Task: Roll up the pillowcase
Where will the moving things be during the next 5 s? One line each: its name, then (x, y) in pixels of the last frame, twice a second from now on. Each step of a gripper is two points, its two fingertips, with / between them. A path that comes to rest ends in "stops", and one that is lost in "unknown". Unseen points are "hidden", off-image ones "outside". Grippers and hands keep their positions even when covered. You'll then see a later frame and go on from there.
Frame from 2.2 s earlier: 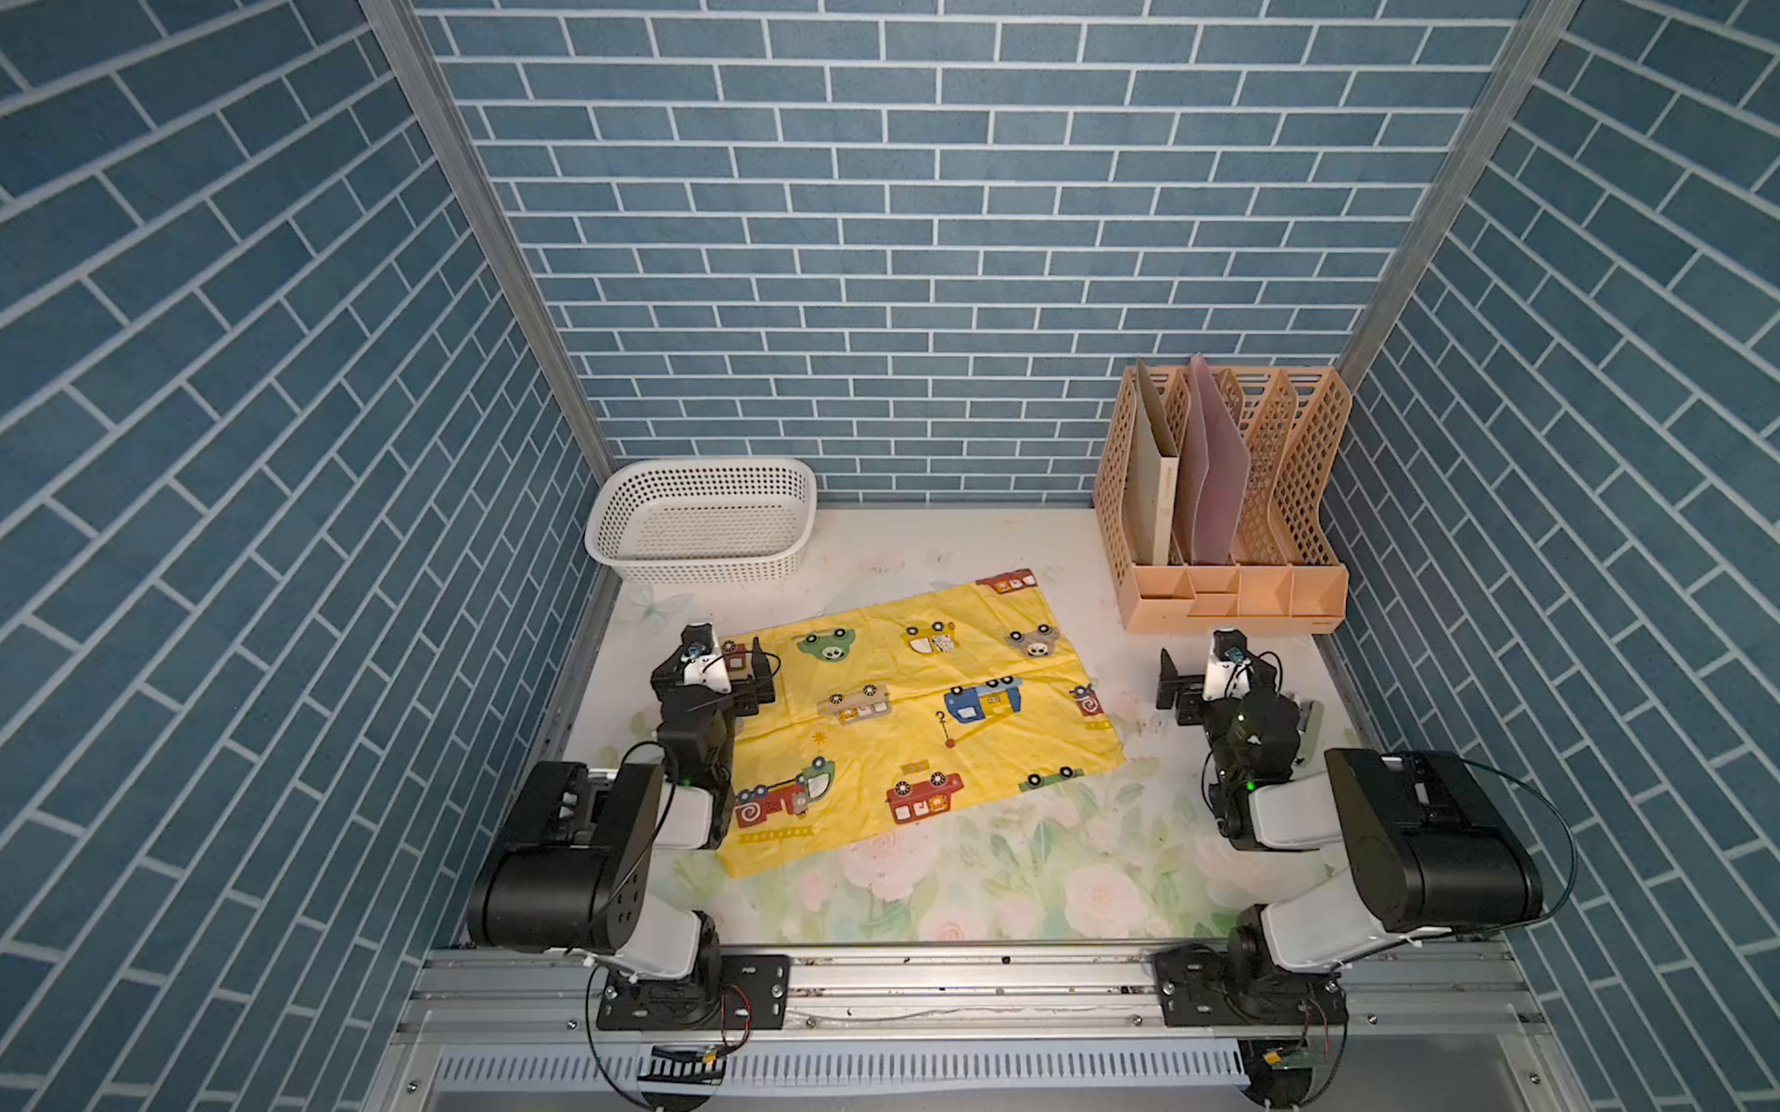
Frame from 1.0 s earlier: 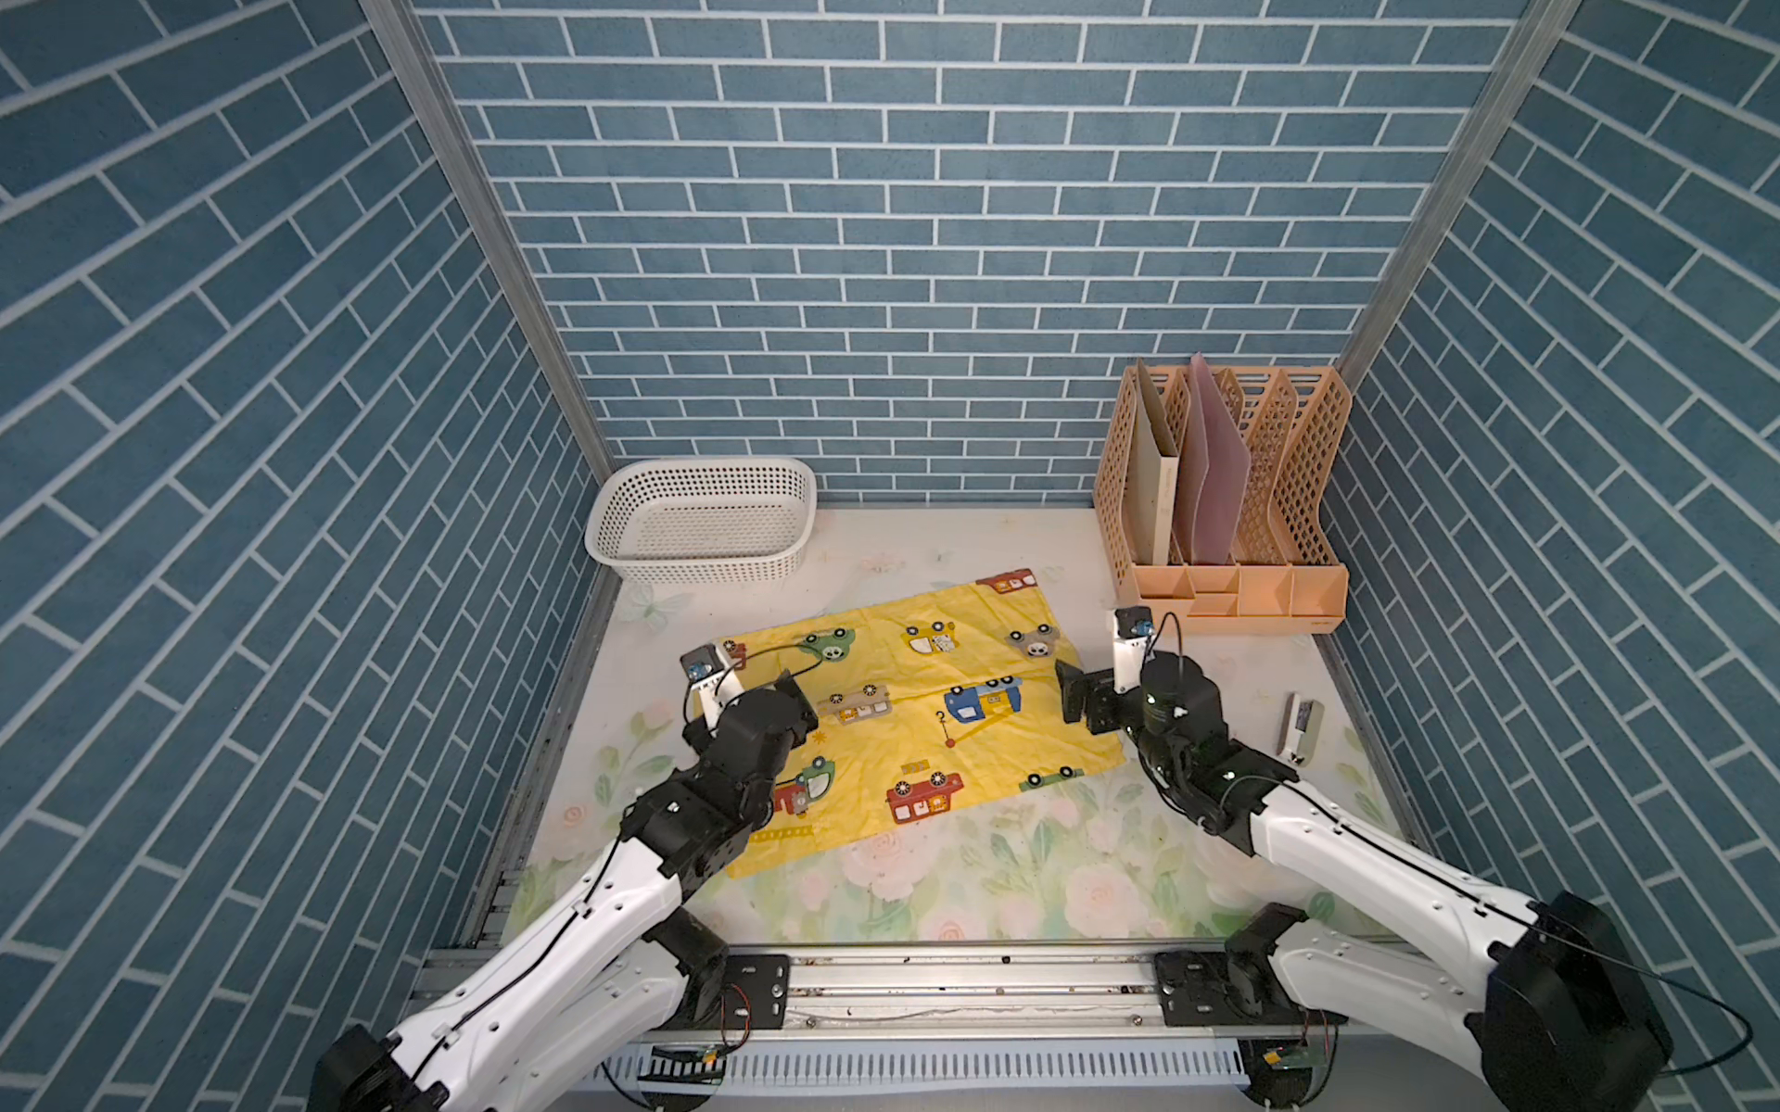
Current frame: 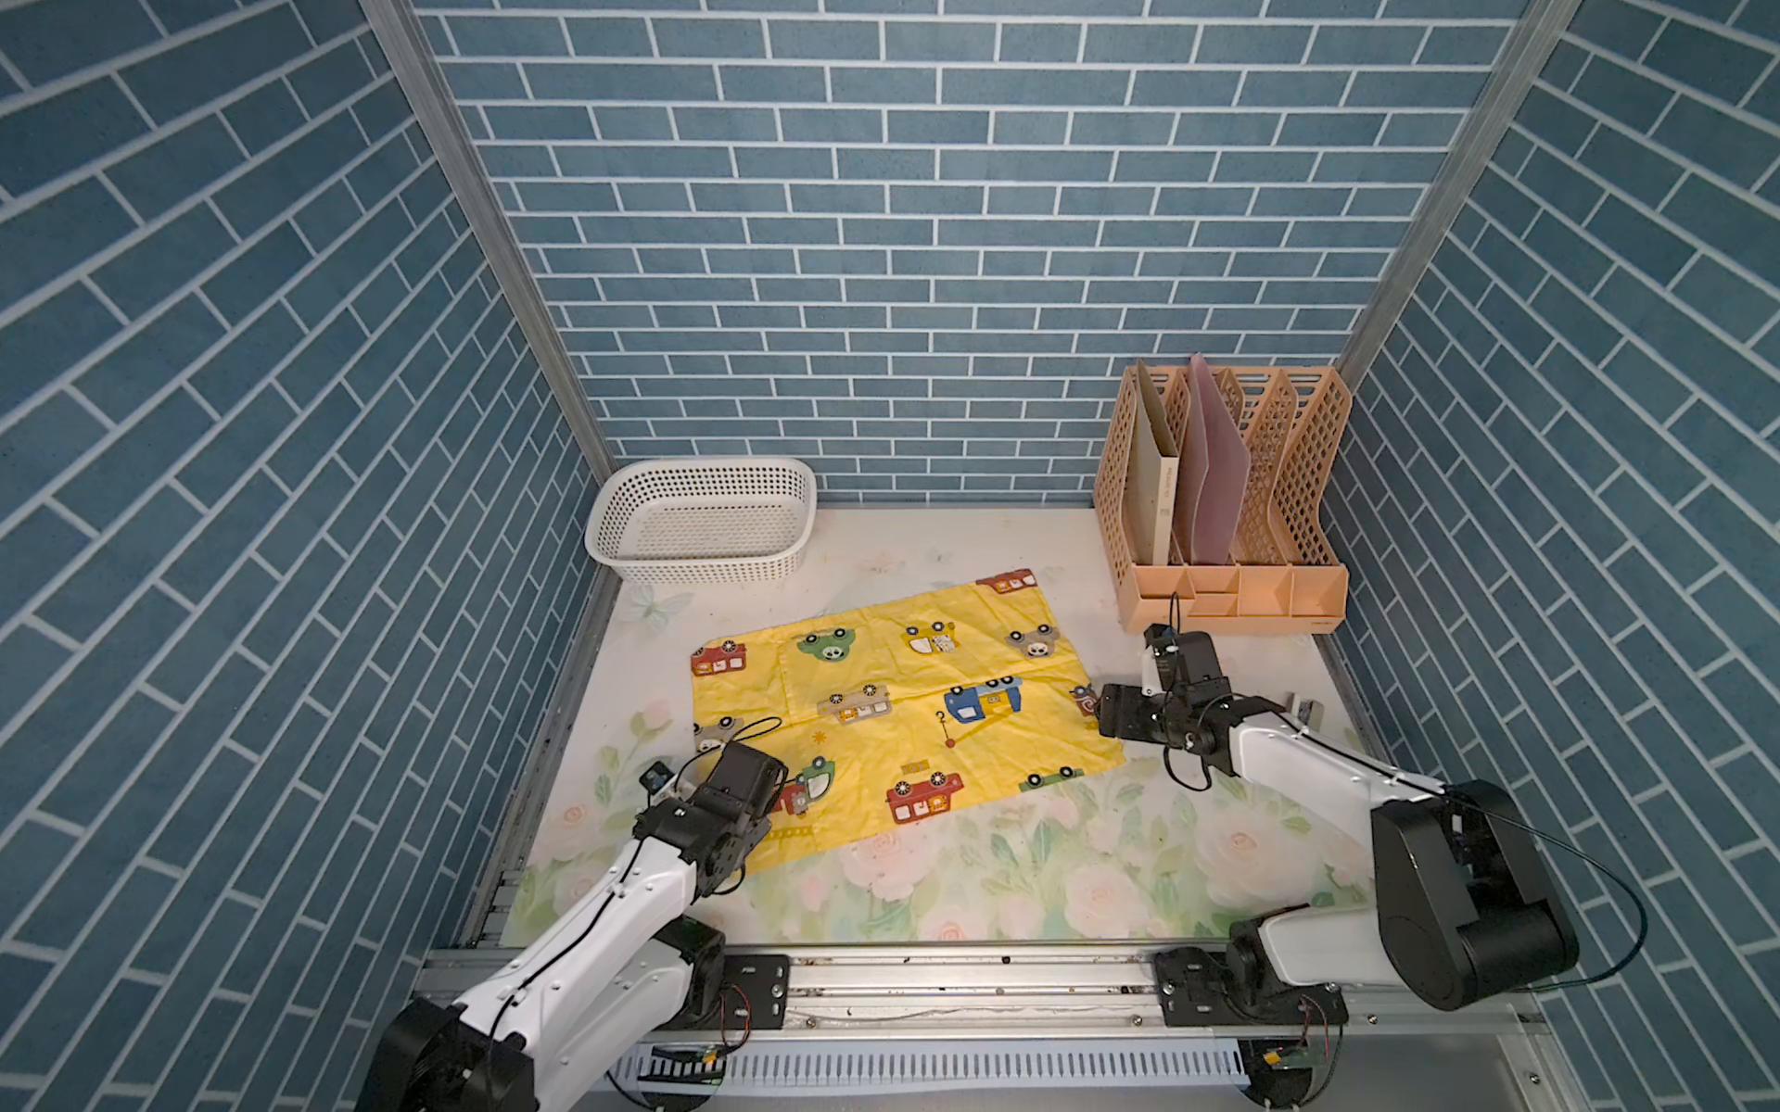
yellow car-print pillowcase: (896, 714) (896, 714) (896, 714) (896, 714) (900, 713) (917, 700) (919, 674) (909, 653) (902, 645) stops
robot's left gripper: (712, 853)/(738, 825) (725, 841)/(726, 839) (732, 837)/(733, 836) (732, 833)/(734, 832) (732, 831)/(733, 829) (731, 789)/(732, 788) (735, 719)/(736, 718) (712, 666)/(712, 665) (704, 631)/(705, 630) (675, 652)/(728, 607) (768, 623)/(782, 617)
robot's right gripper: (1097, 708)/(1150, 715) (1110, 712)/(1164, 724) (1096, 720)/(1140, 726) (1085, 729)/(1117, 731) (1112, 743)/(1115, 743) (1145, 726)/(1147, 727) (1117, 678)/(1119, 679) (1097, 604)/(1099, 605) (1078, 577)/(1079, 577) (1059, 546)/(1081, 561) (967, 613)/(969, 613)

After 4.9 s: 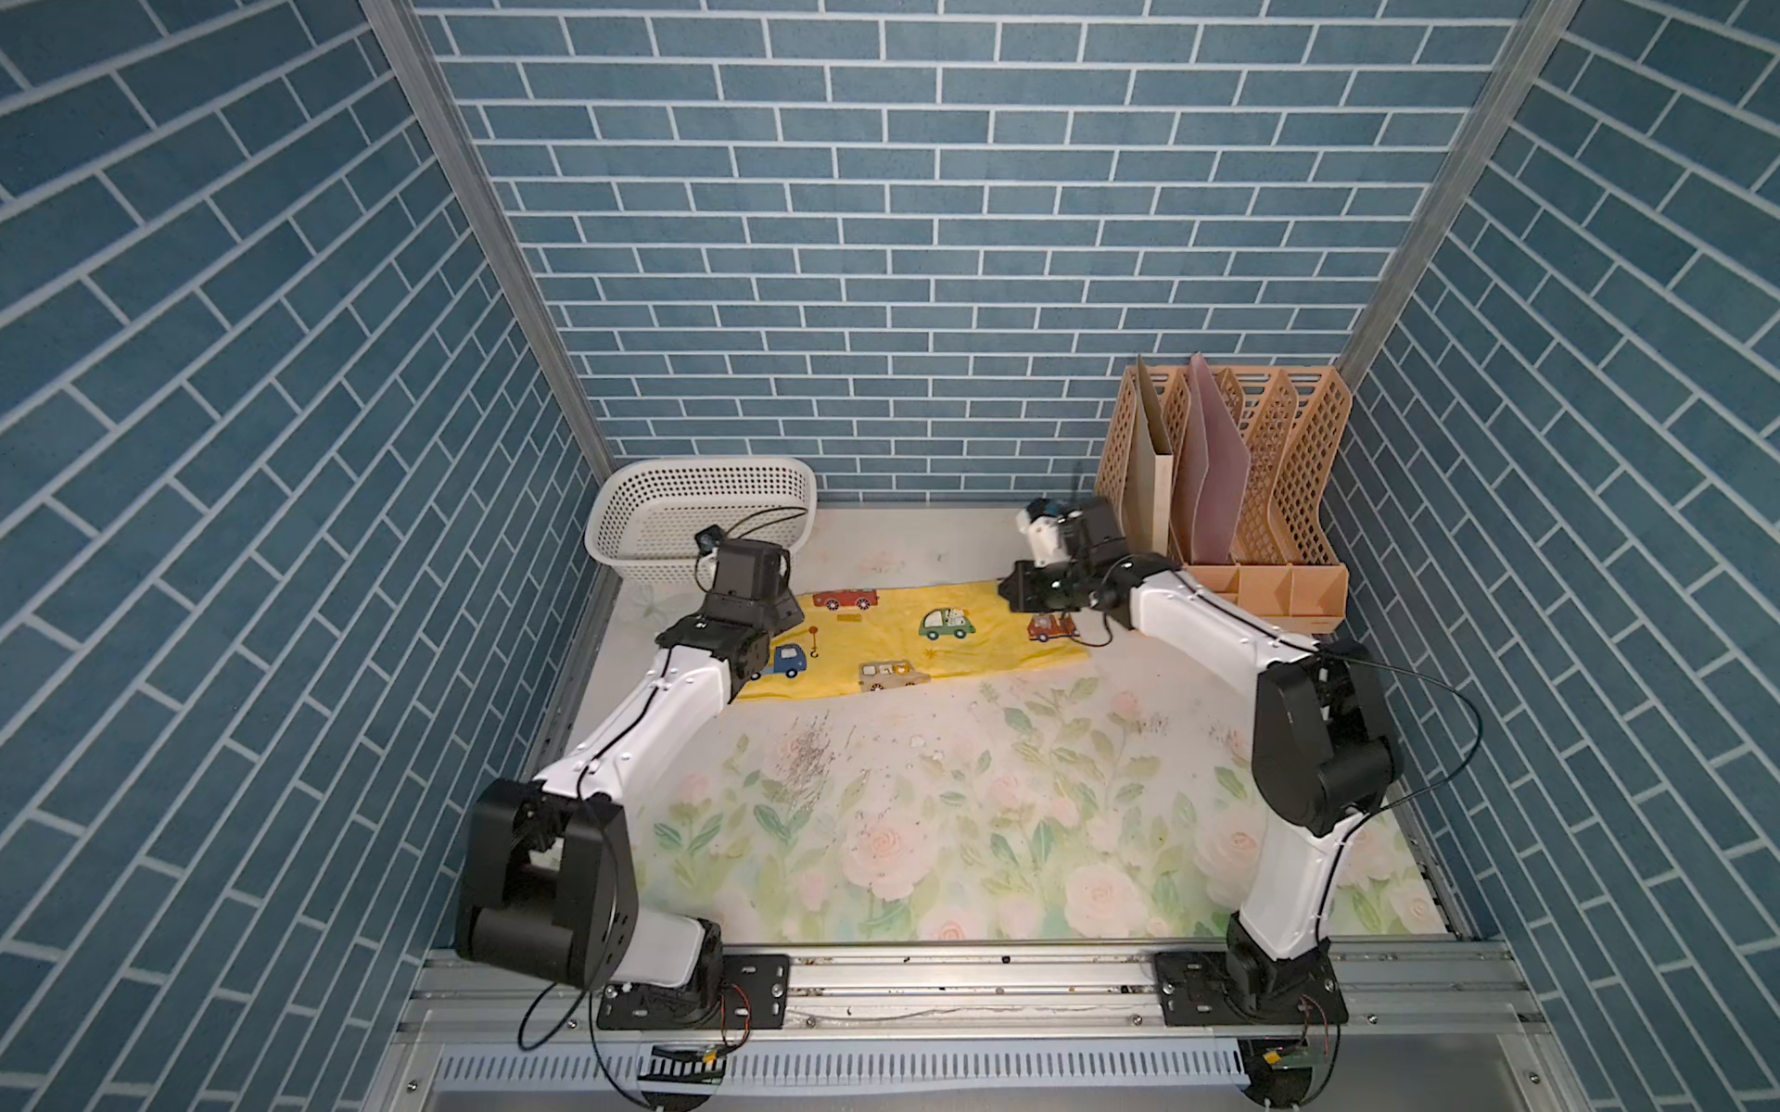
yellow car-print pillowcase: (896, 639) (904, 643) (923, 651) (961, 687) (960, 709) stops
robot's left gripper: (749, 606)/(773, 593) (781, 670)/(793, 665) (792, 660)/(805, 656) (910, 577)/(926, 577) (838, 559)/(862, 556) (788, 639)/(816, 632) (779, 720)/(806, 712) (796, 749)/(825, 741) (811, 746)/(841, 742) (824, 746)/(848, 745) (840, 761)/(861, 764)
robot's right gripper: (1001, 590)/(1003, 590) (973, 619)/(975, 618) (1010, 655)/(1012, 655) (971, 750)/(972, 749) (976, 731)/(982, 728) (935, 858)/(950, 796) (943, 898)/(949, 842) (944, 846)/(944, 844) (933, 846)/(934, 844) (946, 836)/(947, 835) (927, 807)/(927, 805)

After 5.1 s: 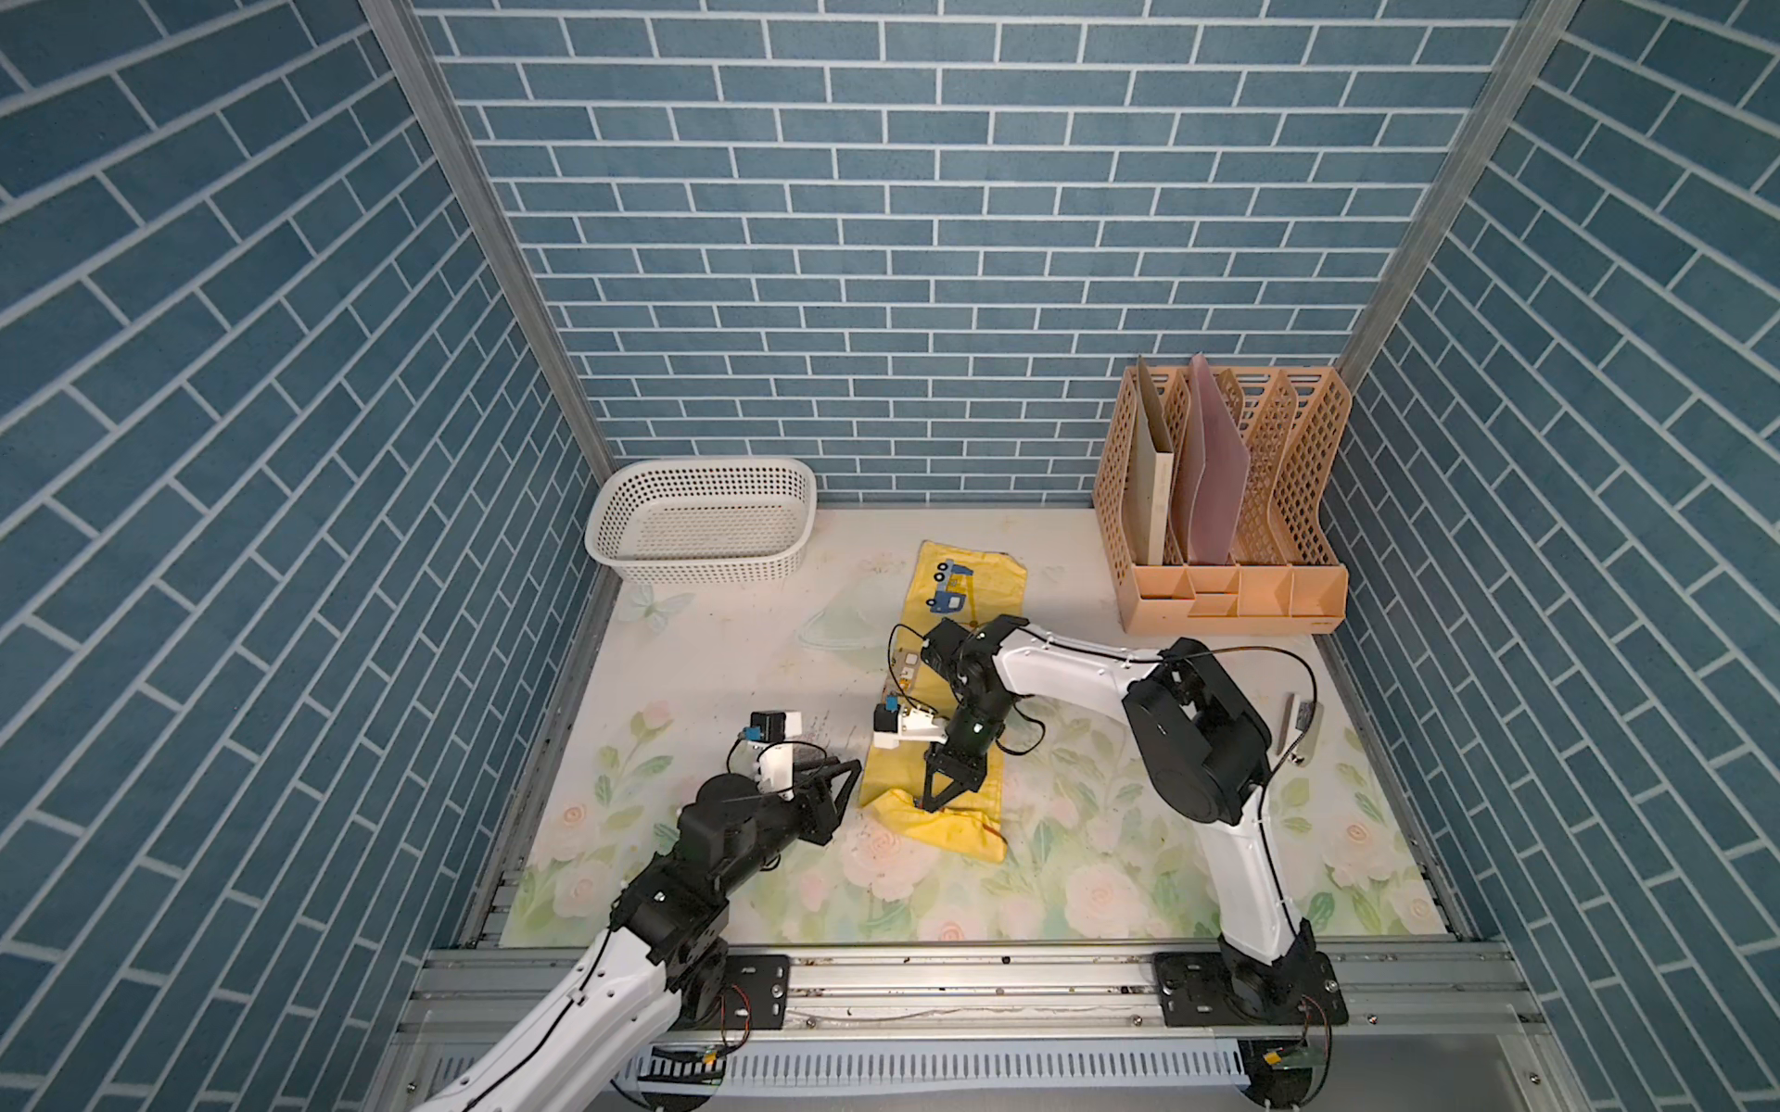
robot's left gripper: (841, 762)/(861, 766) (877, 786)/(890, 791) (860, 780)/(869, 781) (846, 774)/(857, 775) (833, 763)/(851, 761) (829, 760)/(850, 757) (826, 759)/(848, 757) (828, 759)/(850, 757) (836, 750)/(856, 751) (873, 770)/(874, 770) (902, 797)/(903, 797)
robot's right gripper: (929, 809)/(929, 807) (918, 785)/(919, 783) (921, 789)/(925, 774) (923, 847)/(937, 764) (928, 848)/(940, 802) (928, 827)/(929, 824) (926, 816)/(926, 813) (936, 820)/(936, 819) (934, 804)/(934, 803) (951, 824)/(951, 823) (955, 814)/(955, 812)

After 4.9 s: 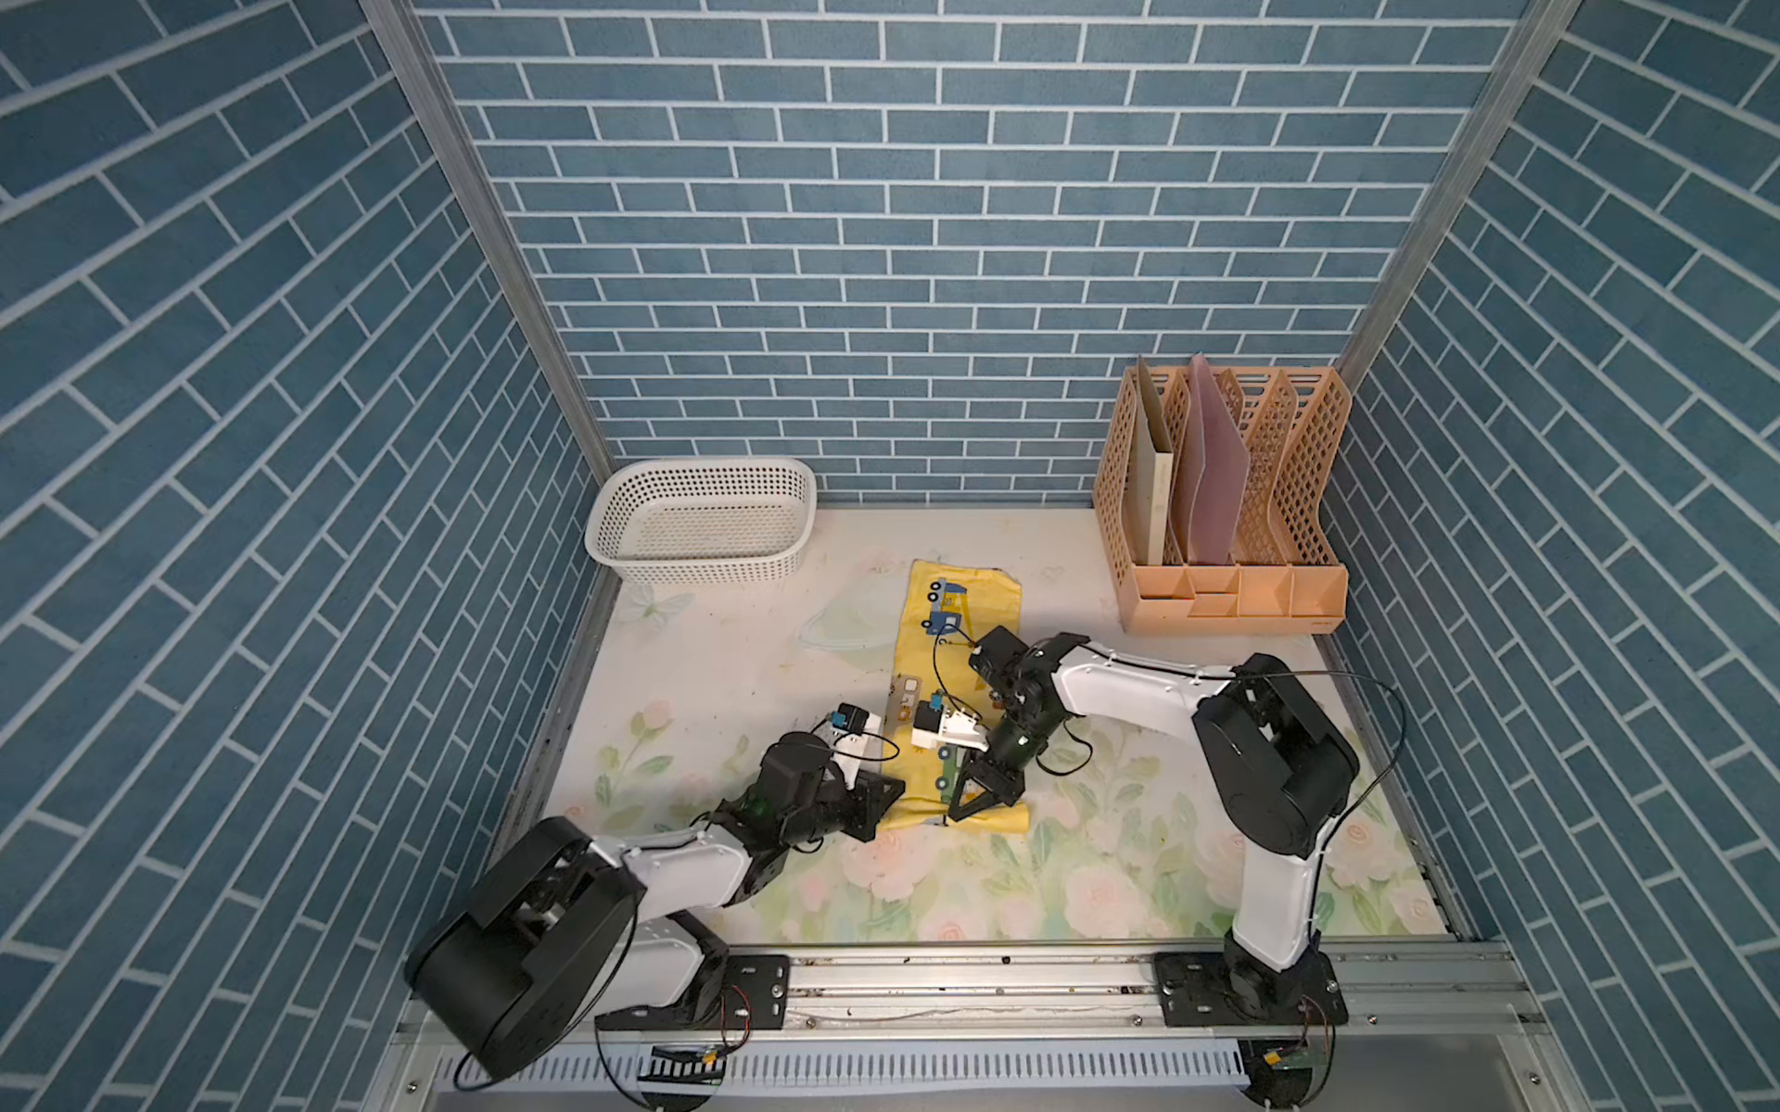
robot's left gripper: (903, 786)/(904, 787) (908, 778)/(909, 778) (883, 737)/(884, 737) (909, 764)/(910, 765) (906, 768)/(907, 768) (905, 766)/(906, 767) (905, 765)/(906, 765) (897, 762)/(898, 762) (868, 729)/(868, 729) (843, 736)/(844, 737) (859, 742)/(860, 743)
robot's right gripper: (954, 817)/(954, 816) (958, 800)/(958, 799) (956, 770)/(956, 769) (951, 760)/(952, 759) (957, 765)/(964, 752) (945, 839)/(959, 765) (951, 837)/(964, 778) (956, 800)/(960, 783) (948, 798)/(949, 796) (930, 800)/(930, 798) (936, 788)/(936, 786)

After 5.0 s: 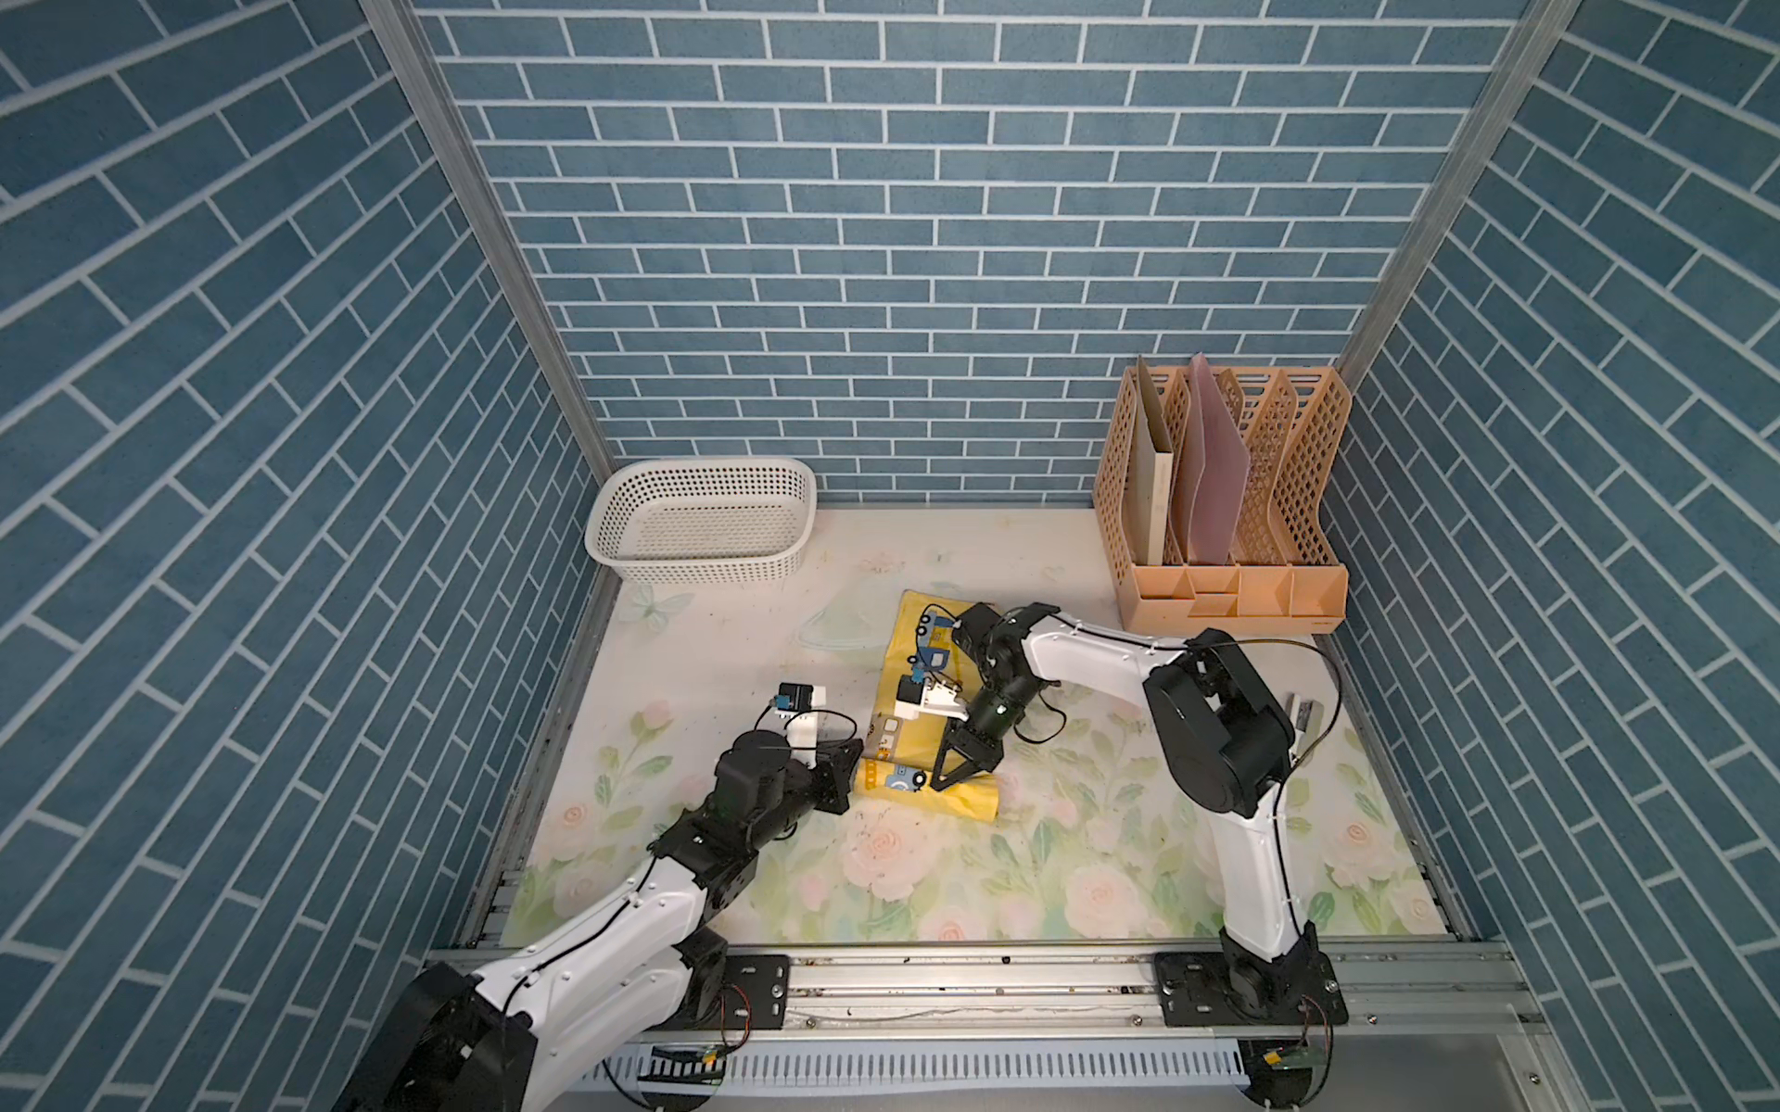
robot's right gripper: (936, 787)/(936, 786) (939, 779)/(939, 778) (940, 771)/(946, 749) (935, 853)/(945, 772) (906, 804)/(913, 767) (918, 765)/(919, 763) (930, 842)/(940, 782) (908, 780)/(918, 747) (924, 780)/(925, 776) stops

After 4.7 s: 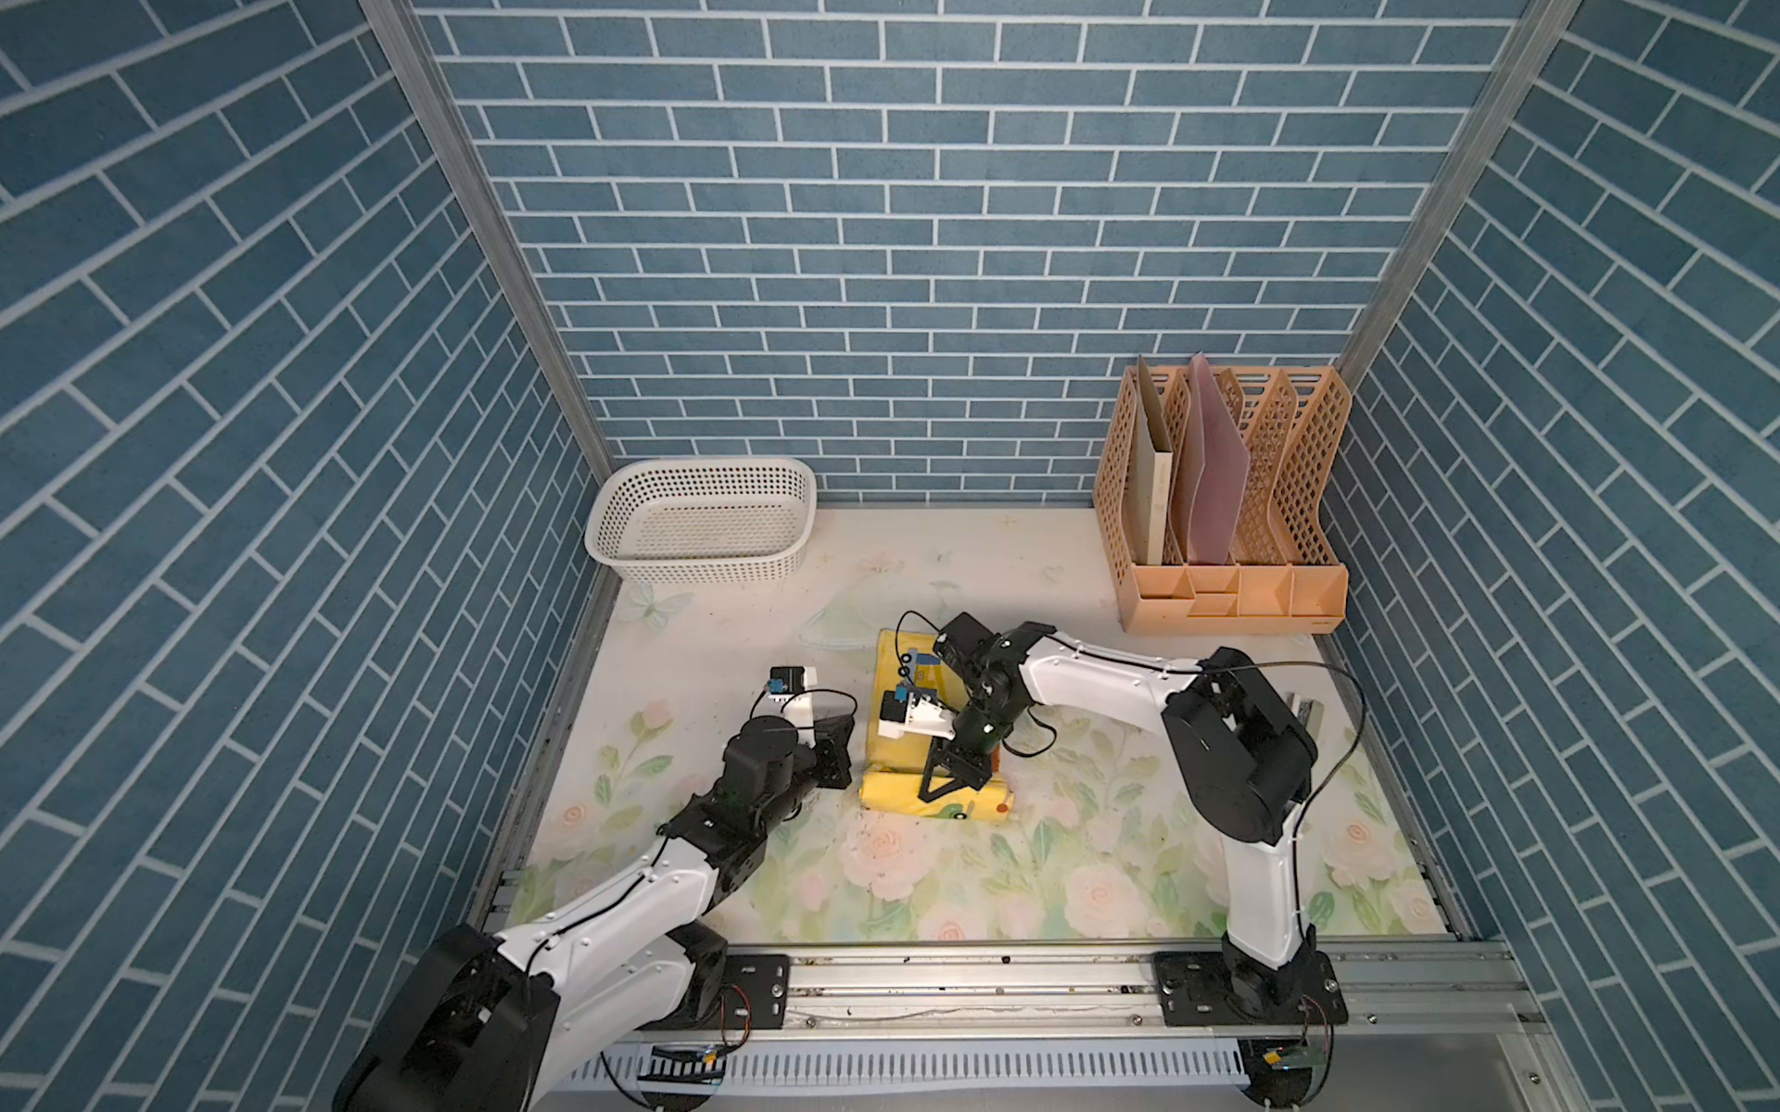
robot's left gripper: (851, 719)/(852, 719) (884, 733)/(884, 734) (884, 745)/(885, 745) (879, 746)/(880, 746) (875, 735)/(876, 735) (858, 711)/(859, 711) (851, 717)/(852, 717) (881, 733)/(882, 733) (865, 749)/(866, 749) (858, 738)/(859, 738) (847, 731)/(848, 731)
robot's right gripper: (924, 799)/(924, 796) (919, 782)/(919, 781) (923, 789)/(932, 755) (936, 849)/(939, 773) (938, 794)/(940, 759) (922, 768)/(923, 763) (917, 770)/(918, 767) (916, 783)/(917, 779) (940, 767)/(963, 693) (899, 832)/(909, 765) (906, 783)/(907, 777)

